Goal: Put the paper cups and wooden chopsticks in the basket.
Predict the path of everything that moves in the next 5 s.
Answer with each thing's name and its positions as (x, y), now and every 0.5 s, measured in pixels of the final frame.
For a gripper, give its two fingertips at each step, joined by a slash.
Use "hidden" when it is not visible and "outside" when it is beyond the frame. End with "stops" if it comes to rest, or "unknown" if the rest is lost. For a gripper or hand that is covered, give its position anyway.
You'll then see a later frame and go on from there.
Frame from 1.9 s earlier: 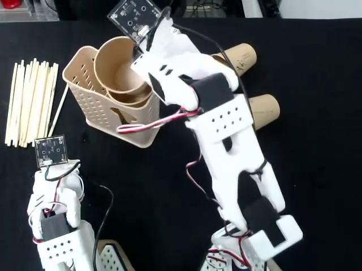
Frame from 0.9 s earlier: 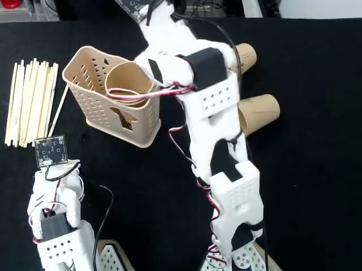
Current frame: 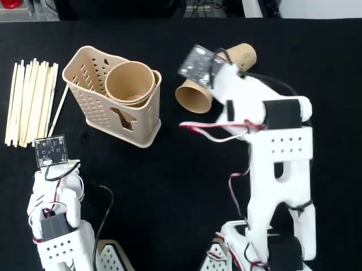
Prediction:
brown paper cup: hidden hidden (253, 118) (248, 127) (233, 121) (191, 98) (142, 81) (139, 80) (136, 78) (135, 74) (128, 83)
right gripper: (227, 106)/(244, 94) (238, 112)/(258, 95) (248, 119)/(267, 102) (254, 123)/(258, 120) (243, 110)/(247, 107) (206, 83)/(210, 79) (153, 59)/(157, 56) (149, 61)/(153, 57) (145, 62)/(149, 58) (129, 46)/(137, 43) (103, 52)/(117, 43)

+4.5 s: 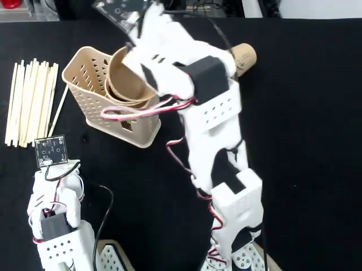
brown paper cup: (135, 74) (128, 83) stops
brown paper cup: hidden (199, 88) (199, 88) (199, 88) (199, 88) (199, 88) (199, 88) (194, 91) (198, 99) (202, 107) (197, 97)
right gripper: (129, 46)/(137, 43) (103, 52)/(117, 43) (152, 76)/(167, 64) (187, 97)/(203, 82) (196, 110)/(214, 94) (195, 106)/(213, 92) (194, 99)/(209, 84) (203, 95)/(208, 91) (210, 100)/(215, 97) (219, 103)/(224, 100) (222, 89)/(227, 85)

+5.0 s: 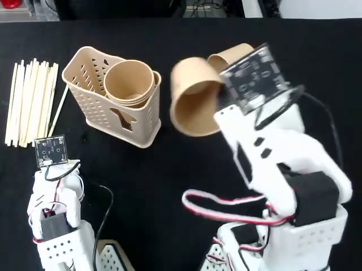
brown paper cup: (197, 97) (169, 81) (142, 77) (131, 77) (129, 80) stops
brown paper cup: (232, 64) hidden (232, 64) (232, 64) (232, 64) (232, 64) (232, 64) (232, 64) (231, 64) (225, 65) (227, 75)
right gripper: (222, 89)/(227, 85) (188, 64)/(194, 60) (158, 59)/(163, 56) (137, 52)/(146, 50) (124, 45)/(138, 43) (145, 49)/(161, 43) (205, 61)/(221, 49) (222, 75)/(241, 63) (225, 74)/(241, 64) (228, 72)/(237, 66) (237, 72)/(242, 68)

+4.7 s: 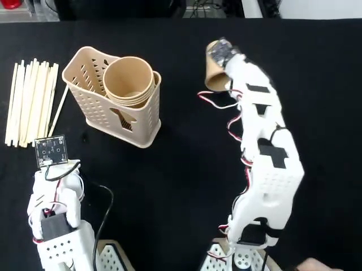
brown paper cup: (221, 67) (230, 81) (224, 88) (194, 85) (143, 73) (124, 65) (128, 72) (128, 77) stops
left gripper: (55, 164)/(61, 163) (55, 164)/(61, 163) (55, 164)/(61, 163) (55, 164)/(61, 163) (55, 164)/(61, 163) (55, 164)/(61, 163) (55, 164)/(61, 163) (55, 164)/(61, 163) (58, 162)/(63, 161) (61, 161)/(66, 160) (63, 159)/(69, 158)
right gripper: (230, 71)/(235, 68) (242, 72)/(246, 69) (238, 70)/(243, 67) (212, 64)/(218, 61) (161, 49)/(167, 45) (137, 44)/(143, 41) (127, 53)/(135, 47) (183, 66)/(196, 61) (202, 87)/(215, 82) (212, 110)/(223, 105) (222, 132)/(231, 129)

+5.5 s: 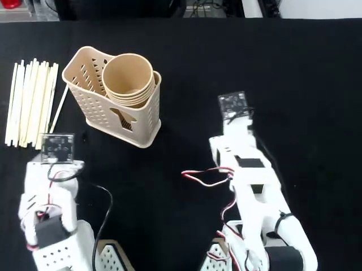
wooden chopstick: (28, 104) (28, 104) (28, 104) (28, 104) (28, 104) (28, 104) (28, 104) (28, 104) (32, 120) (34, 149) (36, 179)
wooden chopstick: (31, 103) (31, 103) (31, 103) (31, 103) (31, 103) (31, 103) (31, 104) (31, 105) (33, 116) (37, 142) (40, 169)
wooden chopstick: (33, 105) (33, 105) (33, 105) (33, 105) (33, 105) (33, 105) (33, 106) (33, 106) (36, 116) (39, 142) (42, 167)
left gripper: (54, 165)/(60, 165) (23, 155)/(28, 154) (16, 133)/(22, 132) (8, 107)/(16, 106) (8, 94)/(17, 92) (11, 102)/(20, 99) (16, 104)/(27, 101) (20, 107)/(34, 103) (26, 115)/(32, 113) (30, 142)/(37, 140) (34, 170)/(43, 168)
right gripper: (218, 137)/(227, 132) (215, 134)/(226, 130) (209, 128)/(222, 125) (205, 133)/(225, 130) (202, 133)/(209, 132) stops

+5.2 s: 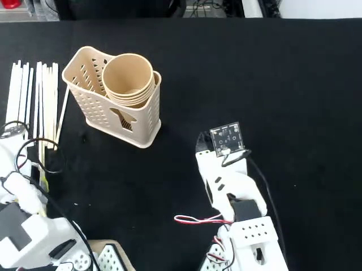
wooden chopstick: (37, 190) (36, 190) (36, 191) (40, 195) hidden hidden hidden (60, 24) (83, 55) (96, 71) (92, 72)
wooden chopstick: (41, 179) (44, 182) (41, 181) (34, 182) (35, 183) (37, 184) (37, 184) (37, 184) hidden hidden (37, 184)
left gripper: (35, 181)/(45, 179) (20, 167)/(29, 156) (19, 157)/(36, 146) (26, 145)/(34, 137) (15, 129)/(21, 124) (4, 113)/(8, 110) (20, 79)/(24, 76) (53, 31)/(58, 28) (53, 38)/(81, 28) (29, 101)/(52, 93) (16, 164)/(33, 158)

